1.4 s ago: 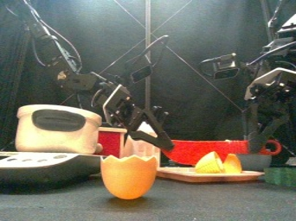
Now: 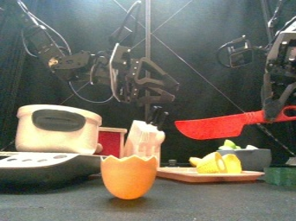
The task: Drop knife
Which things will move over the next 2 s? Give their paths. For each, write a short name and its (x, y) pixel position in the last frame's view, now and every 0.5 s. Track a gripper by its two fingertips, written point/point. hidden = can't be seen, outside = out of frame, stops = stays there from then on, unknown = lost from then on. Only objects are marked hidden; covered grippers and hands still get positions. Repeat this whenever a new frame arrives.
red toy knife: (232, 124) (252, 132) (268, 142) (283, 156) (285, 163)
left gripper: (179, 87)/(174, 99) (165, 85)/(161, 97) (158, 86)/(155, 98) (156, 87)/(154, 99) (155, 88)/(154, 99)

